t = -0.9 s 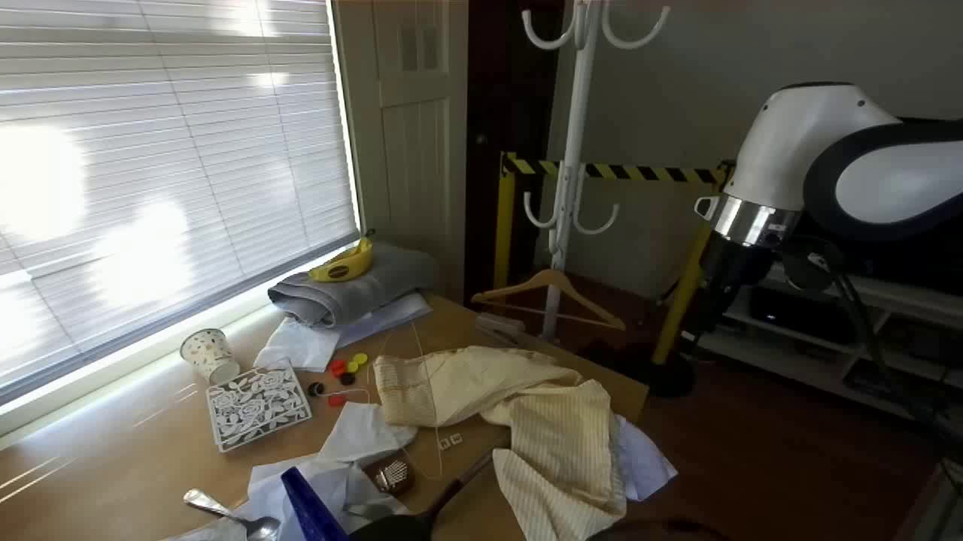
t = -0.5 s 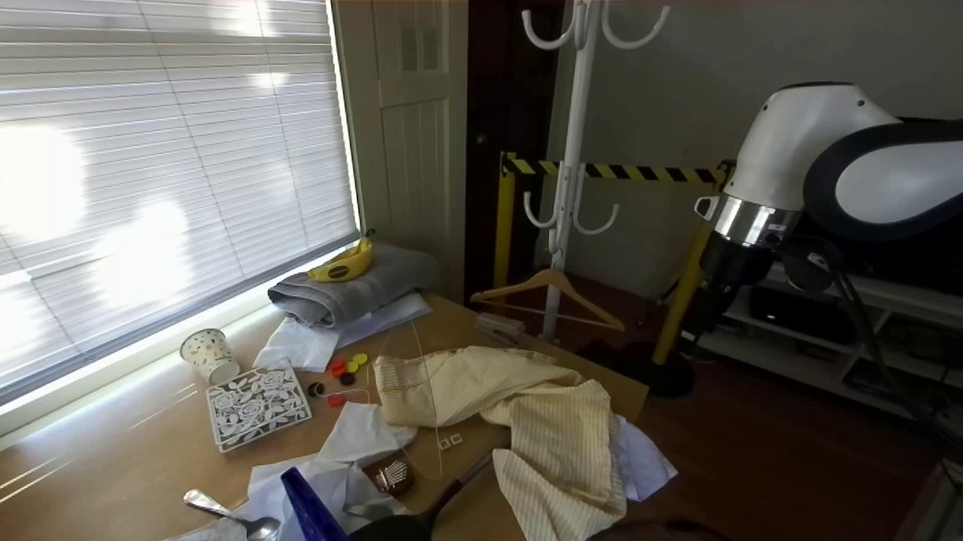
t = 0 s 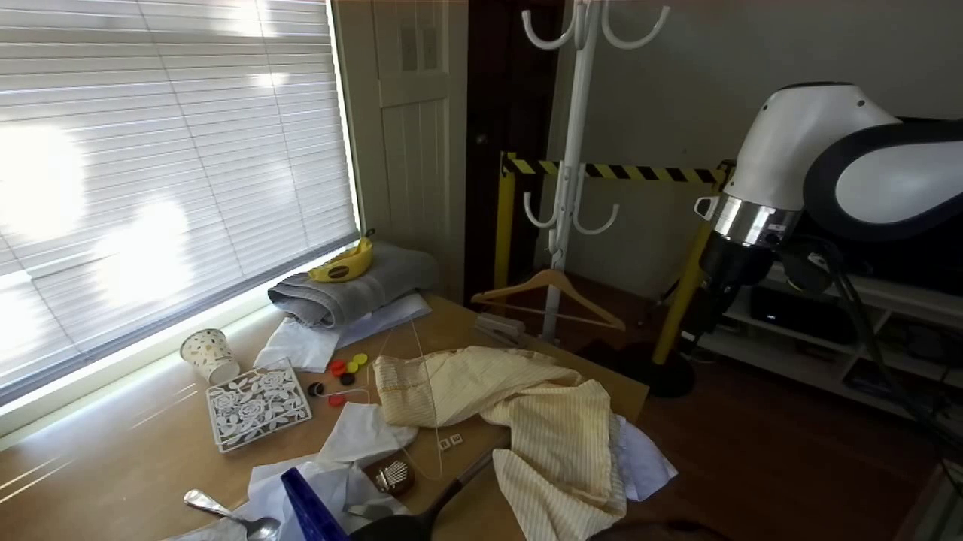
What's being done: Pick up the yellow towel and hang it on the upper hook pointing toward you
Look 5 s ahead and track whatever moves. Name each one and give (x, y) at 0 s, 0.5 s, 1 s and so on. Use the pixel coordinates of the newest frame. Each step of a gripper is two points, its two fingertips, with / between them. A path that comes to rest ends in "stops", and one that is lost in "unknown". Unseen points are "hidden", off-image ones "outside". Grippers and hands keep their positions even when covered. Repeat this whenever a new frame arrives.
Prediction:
gripper: (703, 330)/(683, 349) (703, 330)/(683, 349) (703, 330)/(683, 349) (703, 330)/(683, 349) (703, 330)/(683, 349) (703, 330)/(683, 349) (693, 336)/(682, 361) (645, 341)/(637, 369) (618, 361)/(612, 392) (618, 359)/(612, 389) (600, 378)/(603, 414)

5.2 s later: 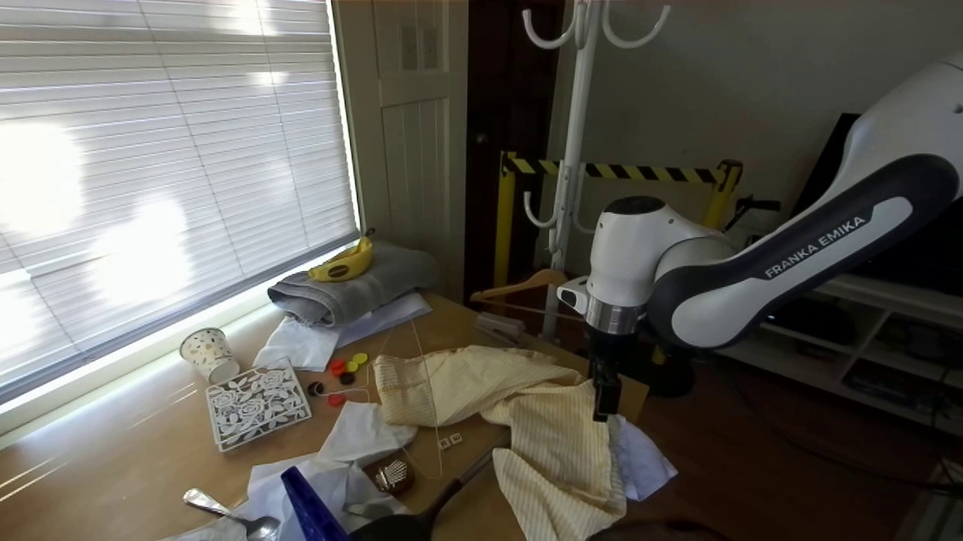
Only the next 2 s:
yellow striped towel: (522, 422) (522, 422) (522, 422) (525, 417) (542, 391)
gripper: (593, 379)/(599, 417) (587, 381)/(593, 414) (586, 394)/(588, 406) (583, 392)/(583, 393) (589, 294)/(588, 295)

